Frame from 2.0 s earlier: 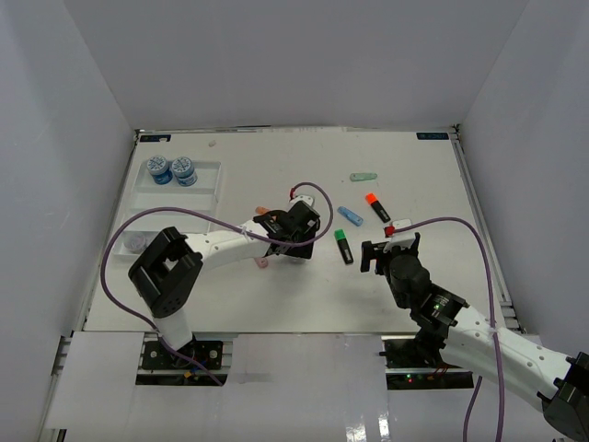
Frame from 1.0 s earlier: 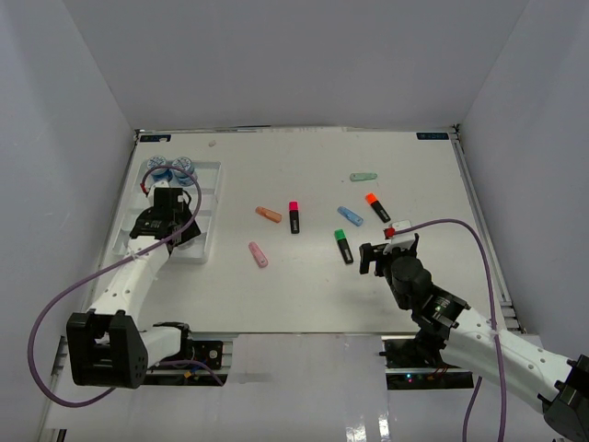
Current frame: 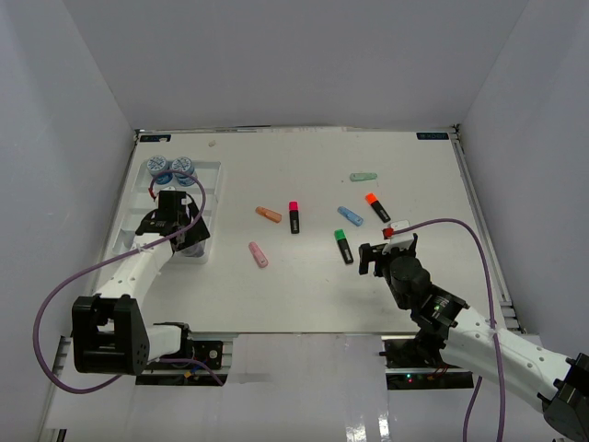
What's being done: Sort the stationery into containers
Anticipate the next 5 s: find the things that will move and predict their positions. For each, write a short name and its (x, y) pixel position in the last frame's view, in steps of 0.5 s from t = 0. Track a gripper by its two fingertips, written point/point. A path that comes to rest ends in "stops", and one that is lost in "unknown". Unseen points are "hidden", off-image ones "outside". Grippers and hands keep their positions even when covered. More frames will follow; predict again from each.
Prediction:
pink translucent stick: (259, 255) (259, 255) (259, 255) (257, 255) (233, 240) (178, 207) (161, 217) (164, 222) (165, 223) hidden (165, 223)
robot's left gripper: (174, 247)/(201, 236) (209, 227)/(238, 219) (246, 256)/(269, 252) (249, 257)/(264, 254) (242, 248)/(250, 245) (172, 209)/(178, 203) (160, 221)/(163, 213) (158, 227)/(164, 209) (170, 203)/(186, 179) (243, 211)/(268, 199) (255, 224)/(278, 212)

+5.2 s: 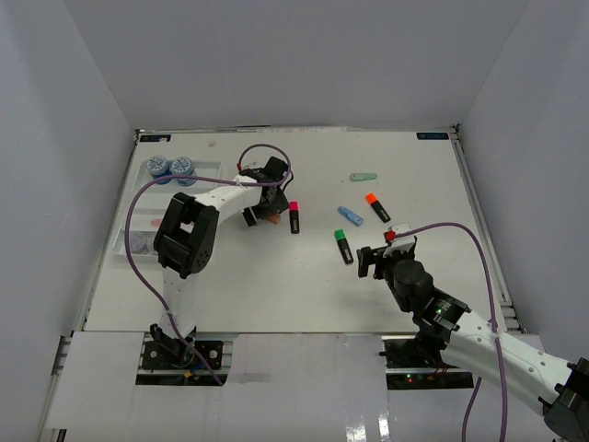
orange translucent stick: (268, 215) (262, 218) (240, 212) (203, 212) (181, 219) (189, 219) (189, 219) (189, 219) (189, 219) (189, 219) hidden
blue translucent stick: (350, 215) (350, 215) (350, 215) (350, 215) (350, 215) (350, 215) (350, 215) (350, 215) (350, 215) (348, 214) (333, 215)
robot's left gripper: (255, 223)/(278, 212) (256, 221)/(269, 214) (244, 221)/(251, 217) (184, 209)/(189, 203) (174, 225)/(181, 213) (169, 221)/(183, 196) (177, 211)/(199, 196) (191, 220)/(212, 209) (191, 220)/(213, 208) (192, 218)/(214, 208) (229, 220)/(250, 212)
robot's right gripper: (358, 250)/(387, 242) (358, 249)/(387, 242) (357, 249)/(387, 242) (357, 249)/(386, 242) (357, 249)/(386, 241) (358, 249)/(387, 242) (358, 219)/(386, 214) (345, 222)/(368, 209) (345, 221)/(362, 209) (350, 219)/(357, 215) (329, 217)/(335, 211)

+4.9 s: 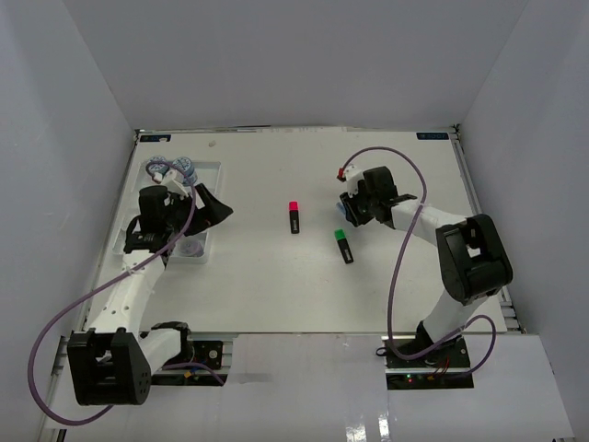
blue translucent stick: (347, 212) (297, 223) (296, 228) (292, 227) (261, 220) (183, 207) (177, 221) (182, 223) stops
robot's left gripper: (211, 219)/(232, 210) (256, 218)/(277, 209) (280, 224)/(294, 219) (292, 221)/(295, 220) (255, 209)/(259, 207) (174, 204)/(176, 200) (167, 220)/(170, 214) (160, 224)/(172, 201) (179, 206)/(199, 189) stops
robot's right gripper: (346, 217)/(352, 213) (300, 230)/(305, 223) (294, 233)/(300, 227) (292, 237)/(300, 227) (298, 238)/(319, 218) (318, 240)/(342, 223) (327, 237)/(352, 221) (341, 217)/(369, 208) (357, 166)/(386, 168) (357, 166)/(382, 175) (360, 174)/(380, 181)

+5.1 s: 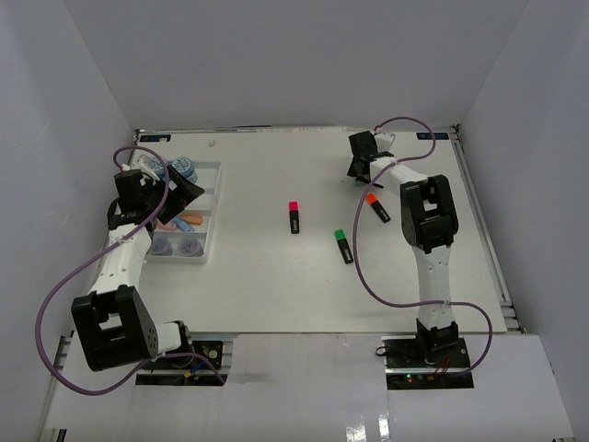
green translucent stick: hidden hidden hidden (302, 199) (291, 217) (288, 223) (256, 214) (174, 216) (167, 226) (168, 228) hidden
robot's left gripper: (183, 206)/(202, 190) (184, 206)/(203, 190) (188, 205)/(206, 189) (226, 204)/(244, 192) (267, 217)/(286, 209) (284, 215)/(287, 214) (258, 208)/(262, 206) (162, 211)/(165, 208) (156, 220)/(161, 212) (157, 215)/(173, 193) (260, 207)/(287, 201)
robot's right gripper: (360, 175)/(379, 182) (359, 182)/(375, 187) (359, 189)/(367, 189) (310, 201)/(318, 196) (282, 223)/(287, 216) (282, 229)/(288, 220) (284, 235)/(303, 213) (309, 243)/(331, 223) (315, 243)/(337, 225) (318, 239)/(341, 222) (333, 240)/(359, 226)

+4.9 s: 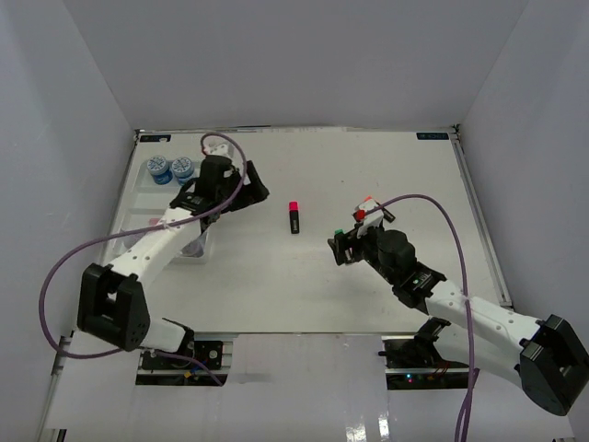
pink-capped black highlighter: (294, 217) (294, 217) (293, 216) (248, 210) (189, 203) (170, 202) (170, 201) (169, 201) hidden (169, 201) (169, 201)
green-capped black highlighter: (343, 247) (343, 247) (343, 247) (343, 247) (343, 247) (343, 247) (343, 247) (343, 247) (343, 247) hidden (318, 232)
robot's left gripper: (241, 200)/(267, 192) (282, 219)/(304, 216) (289, 214)/(297, 213) (255, 207)/(263, 203) (173, 200)/(177, 192) (158, 201)/(160, 193) (161, 205)/(164, 193) (154, 191)/(162, 167) (196, 209)/(216, 194) (247, 233)/(269, 225) (291, 233)/(312, 227)
robot's right gripper: (328, 239)/(354, 224) (340, 239)/(367, 228) (340, 239)/(367, 228) (340, 240)/(367, 228) (340, 240)/(367, 229) (340, 242)/(367, 231) (342, 243)/(369, 233) (342, 249)/(370, 240) (337, 257)/(360, 248) (336, 254)/(344, 251) (317, 243)/(325, 239)

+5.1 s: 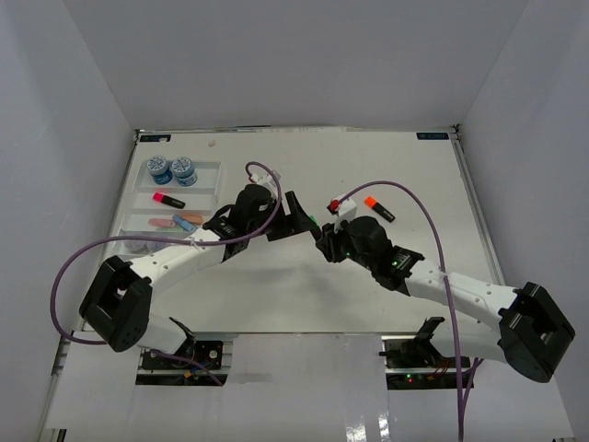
green-capped black highlighter: (318, 232) (315, 234) (268, 210) (203, 195) (187, 192) (187, 196) (187, 196) hidden hidden (187, 196) (187, 196)
orange-capped black highlighter: (380, 209) (380, 209) (380, 209) (380, 209) (380, 209) (380, 209) (380, 209) (380, 209) (356, 222) (299, 236) (289, 237)
robot's left gripper: (295, 231)/(315, 225) (316, 225)/(320, 224) (285, 208)/(289, 206) (180, 186)/(182, 182) (179, 193)/(183, 184) (171, 197)/(182, 175) (183, 204)/(201, 188) (199, 208)/(218, 196) (224, 212)/(243, 203) (265, 224)/(284, 217) (283, 229)/(293, 224)
robot's right gripper: (316, 242)/(324, 238) (312, 244)/(321, 238) (312, 242)/(337, 230) (327, 248)/(353, 235) (331, 246)/(357, 233) (355, 225)/(383, 219) (375, 211)/(401, 208) (372, 216)/(395, 209) (354, 228)/(360, 225) (298, 247)/(304, 242) (286, 241)/(292, 236)

